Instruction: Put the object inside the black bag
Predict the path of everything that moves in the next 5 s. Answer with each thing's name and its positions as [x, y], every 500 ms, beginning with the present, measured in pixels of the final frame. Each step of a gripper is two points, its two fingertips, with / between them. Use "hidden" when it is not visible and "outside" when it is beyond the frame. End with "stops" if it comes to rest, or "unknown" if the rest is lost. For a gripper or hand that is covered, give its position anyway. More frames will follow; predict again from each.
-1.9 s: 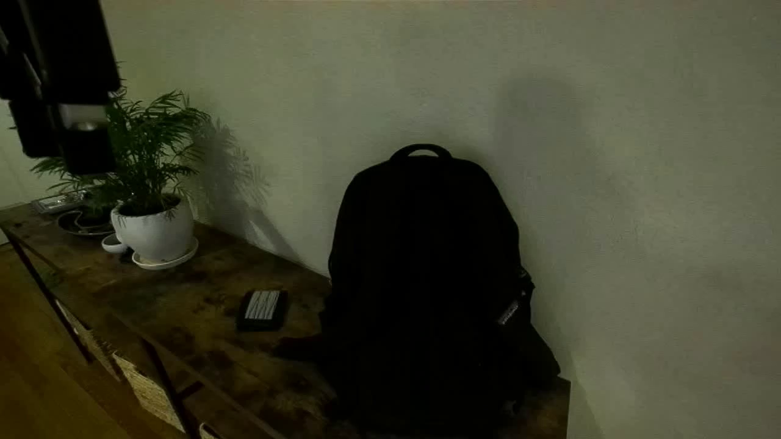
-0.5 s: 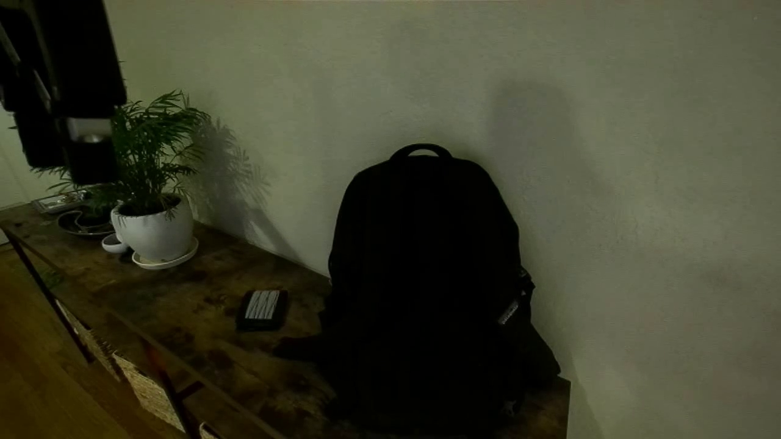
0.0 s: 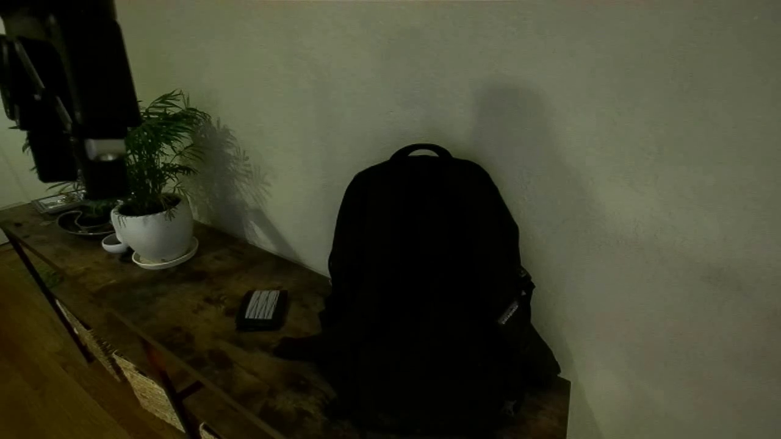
gripper: [108, 198]/[63, 182] [129, 196]/[80, 185] [141, 198]/[87, 191] [166, 203]/[112, 198] [193, 207]/[142, 204] [194, 212]/[143, 209] [201, 233]/[151, 229] [210, 246]/[162, 243] [211, 249]/[167, 249] [209, 263]/[165, 262] [208, 273]/[165, 273]

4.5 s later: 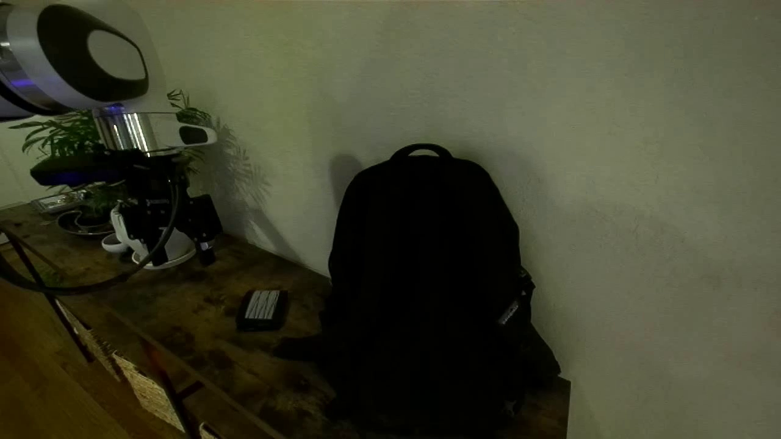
gripper: [208, 264]/[165, 263] [209, 273]/[165, 274] [215, 273]/[173, 275] [230, 271]/[191, 273] [233, 272]/[194, 273] [242, 282]/[204, 282] [241, 289]/[204, 290] [237, 300]/[200, 302] [246, 298]/[210, 302] [250, 298]/[216, 303] [257, 297]/[224, 303]

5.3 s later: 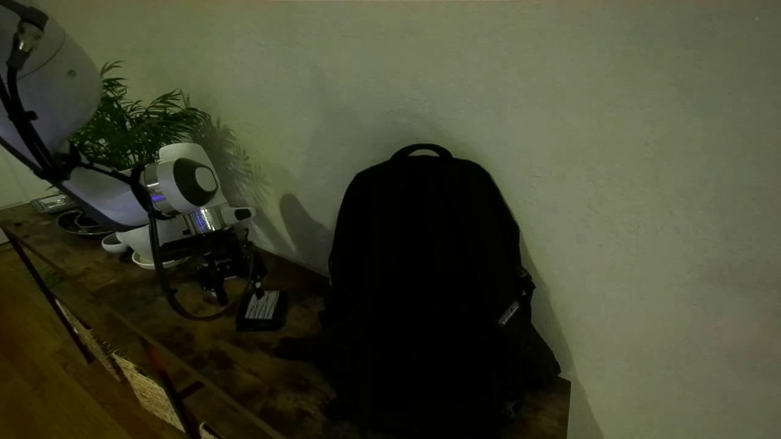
small black labelled box: [262, 310] [262, 310] [263, 310] [267, 310] [274, 311] [276, 309] [275, 303] [274, 297] [269, 290] [263, 282] [263, 274]
gripper: [260, 297]/[227, 303] [266, 298]/[234, 305] [271, 298]/[240, 305] [268, 304]/[252, 309] [262, 304]/[260, 305] [264, 301]/[262, 302] [267, 293]/[265, 294] [269, 286]/[267, 286] [266, 278]/[264, 278] [260, 271]/[258, 271] [259, 265]/[257, 265]

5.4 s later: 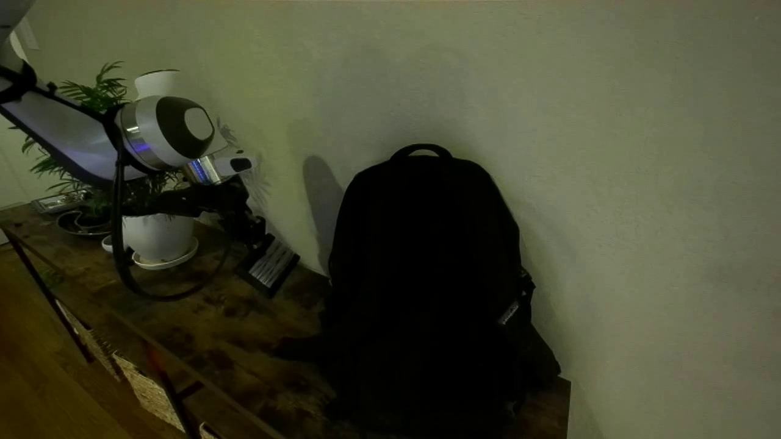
small black labelled box: [267, 266] [274, 254] [283, 241] [294, 230] [304, 219] [317, 214] [329, 214] [337, 216] [340, 220] [344, 223] [349, 225]
gripper: [262, 256]/[260, 256] [267, 245]/[266, 245] [277, 234]/[275, 233] [288, 220]/[287, 219] [298, 209]/[297, 208] [311, 208]/[310, 207] [330, 205]/[329, 204] [338, 208]/[337, 207] [341, 209]/[340, 208] [349, 214]/[348, 212] [355, 218]/[354, 216]

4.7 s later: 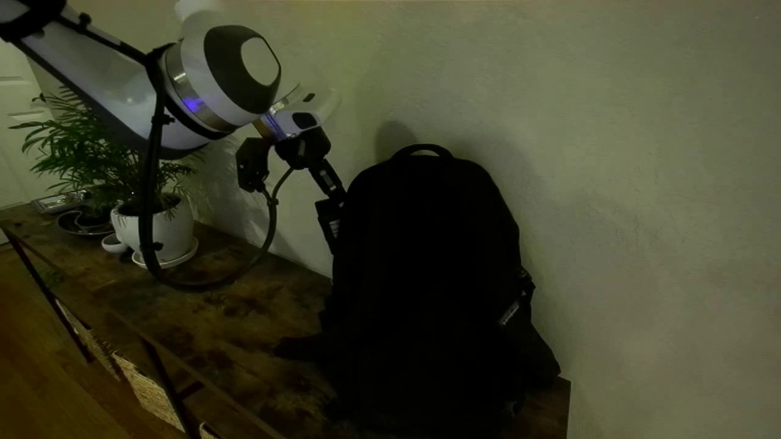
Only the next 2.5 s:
small black labelled box: [345, 223] [351, 226] [361, 237] hidden hidden hidden
black backpack: [428, 299] [431, 302] [442, 307] stops
gripper: [351, 215]/[350, 213] [358, 220]/[358, 218] [369, 229]/[367, 224] [370, 232]/[364, 216] [351, 236]/[342, 213] [324, 245]/[314, 222]

